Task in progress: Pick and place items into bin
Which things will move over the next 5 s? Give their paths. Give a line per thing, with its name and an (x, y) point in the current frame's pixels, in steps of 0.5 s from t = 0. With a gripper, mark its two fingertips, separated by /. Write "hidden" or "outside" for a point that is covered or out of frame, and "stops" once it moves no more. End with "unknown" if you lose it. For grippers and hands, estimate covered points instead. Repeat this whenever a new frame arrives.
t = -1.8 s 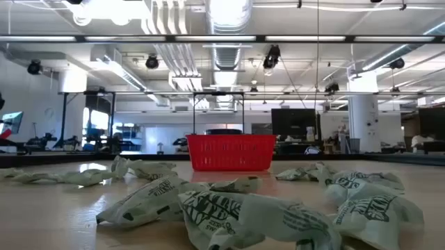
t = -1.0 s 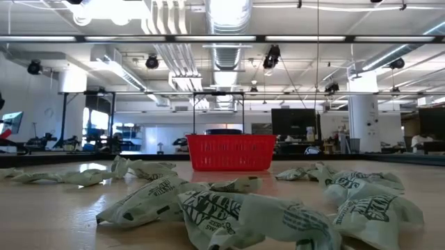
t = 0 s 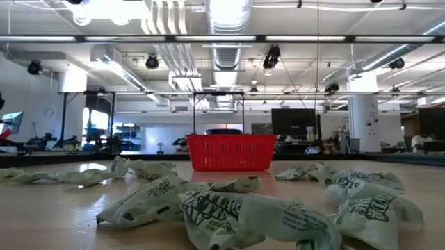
robot's left gripper: outside outside outside outside (145, 0)/(145, 0) (155, 37)/(155, 37) (140, 53)/(140, 53) (121, 98)/(121, 98) (125, 117)/(117, 121) (130, 144)/(118, 151) (128, 159)/(114, 166)

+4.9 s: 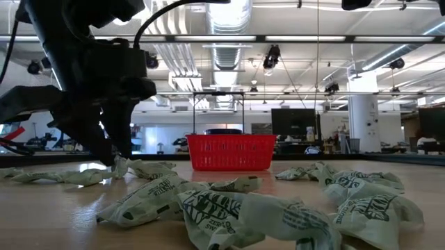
pale green printed packet: (120, 167) (122, 167) (143, 151) (195, 111) hidden hidden hidden hidden hidden hidden hidden
robot's left gripper: (127, 158)/(114, 164) (128, 161)/(117, 166) (130, 143)/(130, 144) (197, 84)/(197, 84) (217, 106)/(217, 106) (219, 101)/(217, 107) (189, 72)/(186, 76) (154, 48)/(147, 49) (150, 56)/(144, 57) stops
robot's right gripper: outside outside outside outside outside outside (320, 74)/(318, 74) (327, 129)/(318, 127) (325, 156)/(316, 152) (325, 163)/(317, 159) (322, 169)/(318, 166)

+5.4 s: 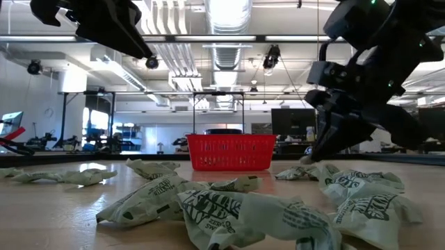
pale green printed packet: (309, 160) (282, 102) (243, 96) (240, 144) hidden hidden hidden hidden hidden hidden hidden
pale green printed packet: (11, 173) (11, 173) (11, 173) (11, 173) (11, 173) (11, 173) (13, 171) (23, 162) (34, 153) (86, 125) (186, 85)
robot's left gripper: (150, 56)/(144, 57) (141, 71)/(134, 72) (135, 84)/(128, 86) (134, 85)/(127, 87) (58, 120)/(47, 120) (24, 136)/(8, 137) (18, 157)/(1, 159) (12, 171)/outside (11, 170)/(5, 172) (113, 114)/(113, 114) (198, 78)/(198, 78)
robot's right gripper: (313, 160)/(313, 160) (282, 90)/(282, 90) (246, 98)/(246, 98) (242, 105)/(242, 103) (266, 95)/(261, 94) (285, 61)/(278, 62) (300, 38)/(293, 40) (307, 39)/(300, 41) (306, 40)/(300, 42) (306, 47)/(301, 49) (311, 70)/(307, 71)

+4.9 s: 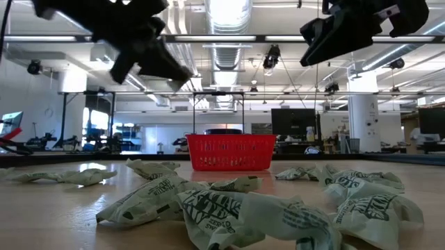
pale green printed packet: (179, 79) (210, 108) (217, 118) hidden hidden hidden hidden hidden hidden hidden hidden
pale green printed packet: (323, 173) (323, 173) (323, 173) (323, 173) (323, 173) (323, 173) (331, 167) (307, 109) (268, 76) hidden hidden
robot's left gripper: (188, 78)/(188, 78) (216, 109)/(216, 109) (226, 108)/(226, 114) (223, 90)/(223, 97) (210, 70)/(209, 75) (192, 66)/(190, 70) (188, 69)/(186, 72) (167, 93)/(162, 97) (147, 102)/(141, 105) (126, 103)/(118, 106) (111, 105)/(101, 106)
robot's right gripper: (308, 65)/(303, 66) (322, 85)/(317, 86) (327, 95)/(322, 96) (336, 103)/(329, 104) (332, 142)/(323, 141) (337, 177)/(322, 173) (337, 172)/(335, 172) (311, 116)/(311, 116) (271, 84)/(271, 84) (240, 111)/(240, 111) (238, 114)/(238, 111)

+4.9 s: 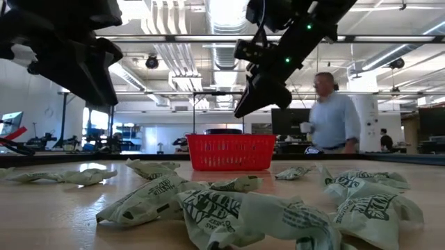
pale green printed packet: (39, 178) (39, 178) (39, 178) (50, 169) (78, 148) (105, 127) (159, 103) (201, 103) hidden hidden hidden
robot's left gripper: (114, 104)/(104, 106) (81, 113)/(65, 109) (72, 149)/(55, 150) (64, 176)/(45, 181) (60, 180)/(47, 183) (86, 155)/(85, 156) (179, 91)/(178, 91) (213, 101)/(213, 101) (218, 115)/(218, 117) (220, 98)/(219, 104) (198, 88)/(195, 92)
robot's right gripper: (236, 116)/(236, 114) (257, 104)/(254, 102) (294, 91)/(288, 91) (309, 65)/(304, 67) (311, 68)/(307, 69) (311, 74)/(307, 75) (312, 73)/(308, 75) (317, 73)/(313, 75) (316, 73)/(311, 75) (319, 69)/(311, 73) (305, 117)/(297, 117)

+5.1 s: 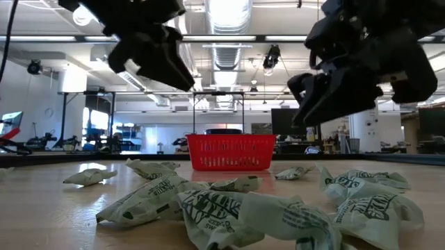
pale green printed packet: (293, 174) (293, 174) (293, 174) (293, 174) (294, 173) (288, 155) (266, 117) (250, 99) hidden hidden hidden
robot's left gripper: (193, 84)/(189, 89) (183, 62)/(178, 64) (182, 60)/(178, 62) (182, 60)/(178, 62) (182, 61)/(177, 62) (182, 61)/(177, 62) (175, 68)/(171, 70) (171, 71)/(166, 72) (165, 77)/(159, 78) (69, 113)/(57, 110) (14, 133)/outside
robot's right gripper: (303, 127)/(295, 127) (305, 151)/(293, 150) (310, 155)/(296, 153) (312, 162)/(300, 159) (307, 173)/(295, 169) (300, 168)/(299, 168) (269, 107)/(269, 107) (253, 107)/(253, 107) (243, 116)/(244, 114) (251, 114)/(249, 111) (251, 110)/(248, 108)

